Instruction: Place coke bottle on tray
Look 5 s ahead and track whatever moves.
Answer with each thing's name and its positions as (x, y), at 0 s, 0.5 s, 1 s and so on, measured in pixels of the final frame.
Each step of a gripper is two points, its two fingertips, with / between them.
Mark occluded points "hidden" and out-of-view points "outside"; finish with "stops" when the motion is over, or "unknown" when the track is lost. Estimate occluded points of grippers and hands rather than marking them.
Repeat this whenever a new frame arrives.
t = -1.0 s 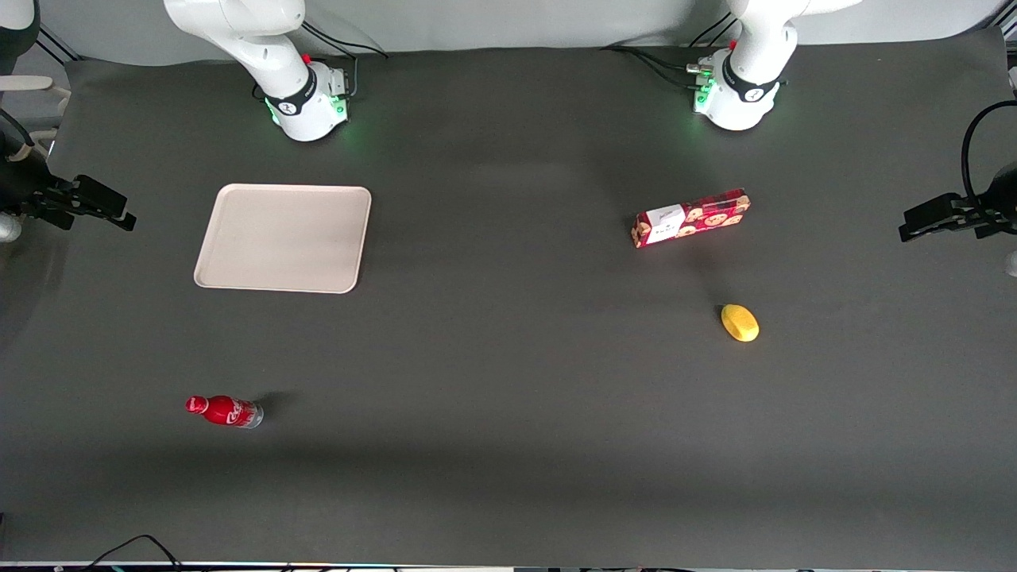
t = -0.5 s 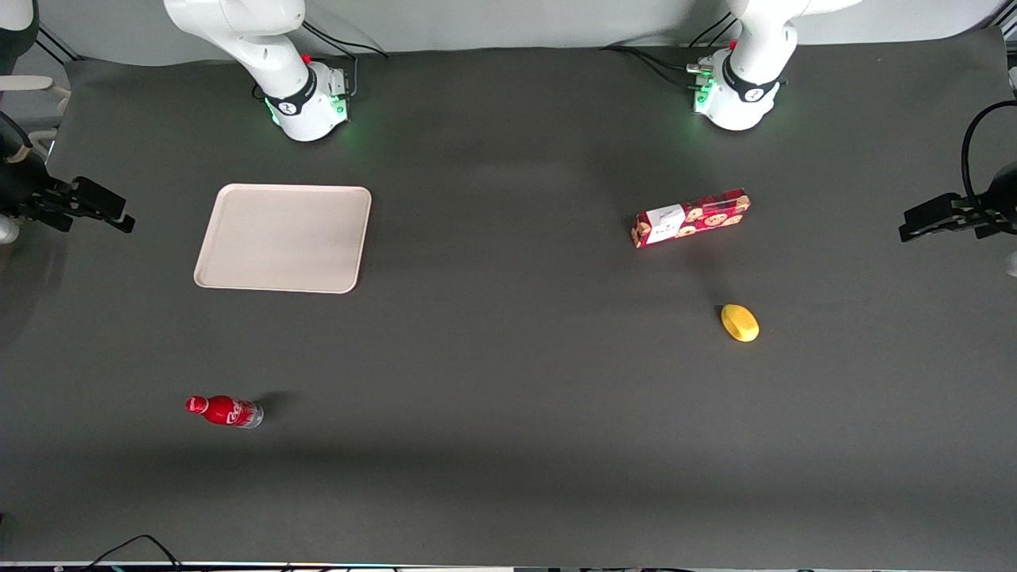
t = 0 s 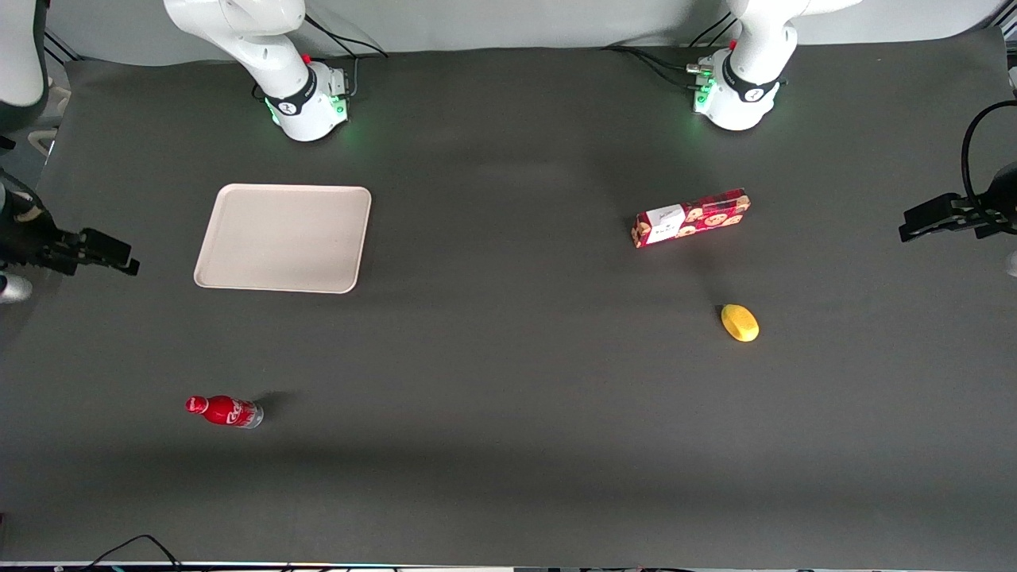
red coke bottle: (227, 411) (227, 411) (227, 411) (227, 411) (227, 411) (227, 411) (225, 411) (192, 394) (115, 340) (87, 238) (135, 216)
gripper: (79, 269)/(136, 269) (96, 345)/(151, 343) (127, 387)/(180, 383) (157, 405)/(206, 401) (177, 412)/(224, 407) (185, 413)/(229, 408) (200, 413)/(218, 411) (172, 402)/(189, 400) (74, 337)/(96, 336) (35, 234)/(60, 233) (97, 206)/(117, 206)

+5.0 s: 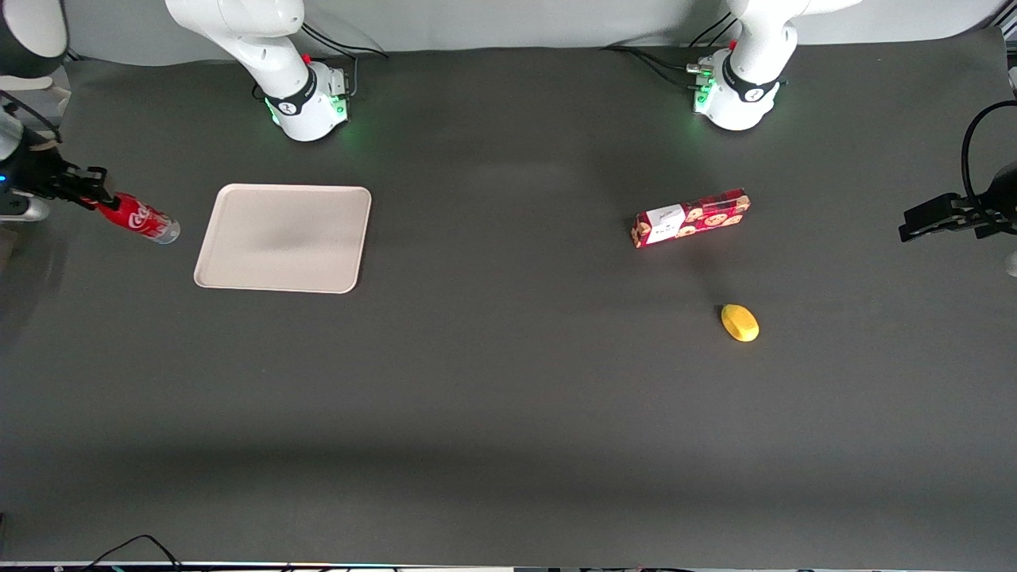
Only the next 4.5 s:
red coke bottle: (135, 216) (182, 222) (199, 226) (204, 231) (207, 235) stops
gripper: (97, 206)/(117, 206) (155, 213)/(171, 213) (179, 220)/(194, 219) (181, 225)/(196, 224) (184, 228)/(199, 227) (166, 229)/(203, 227) (103, 246)/(156, 242) (64, 247)/(123, 244) (74, 267)/(137, 265) (73, 277)/(136, 276)

